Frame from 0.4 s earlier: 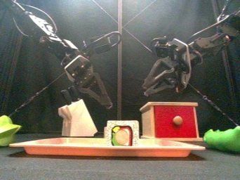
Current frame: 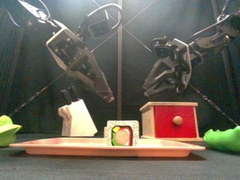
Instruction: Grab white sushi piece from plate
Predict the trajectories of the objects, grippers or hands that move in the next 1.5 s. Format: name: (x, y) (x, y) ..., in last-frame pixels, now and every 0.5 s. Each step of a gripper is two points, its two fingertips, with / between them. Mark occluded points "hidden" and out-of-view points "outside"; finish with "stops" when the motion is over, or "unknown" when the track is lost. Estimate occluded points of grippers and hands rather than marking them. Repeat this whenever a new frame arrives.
left gripper: (114, 99)/(110, 102) (127, 103)/(123, 107) (126, 107)/(124, 116) (120, 124)/(119, 128)

